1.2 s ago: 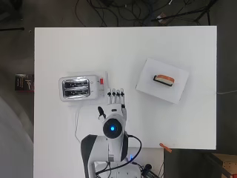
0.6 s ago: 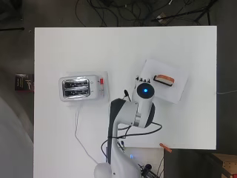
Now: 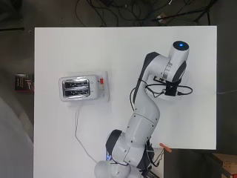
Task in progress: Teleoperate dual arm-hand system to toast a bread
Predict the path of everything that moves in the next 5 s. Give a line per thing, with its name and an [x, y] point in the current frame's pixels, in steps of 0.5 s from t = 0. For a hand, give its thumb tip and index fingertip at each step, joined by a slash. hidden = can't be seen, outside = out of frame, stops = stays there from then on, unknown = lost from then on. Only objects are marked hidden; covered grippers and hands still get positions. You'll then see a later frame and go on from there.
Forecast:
slice of bread with brown crust: hidden hidden hidden [112, 74] hidden [73, 80] hidden hidden [77, 85] stops
white five-fingered robot hand: [161, 80]/[165, 73] [162, 80]/[165, 74] [142, 79]/[144, 73] [98, 80]/[98, 74] [76, 85]/[75, 78] [76, 86]/[75, 78] [80, 85]/[81, 75] [89, 79]/[94, 65] [97, 72]/[107, 56] [111, 79]/[118, 59] [104, 84]/[110, 65]

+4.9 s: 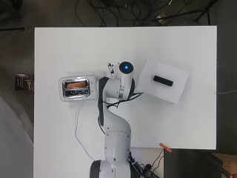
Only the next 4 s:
white five-fingered robot hand: [103, 83]/[109, 64] [107, 86]/[113, 67] [106, 85]/[111, 66] [105, 84]/[110, 65] [104, 83]/[109, 64] [103, 82]/[109, 63] [103, 82]/[109, 63] stops

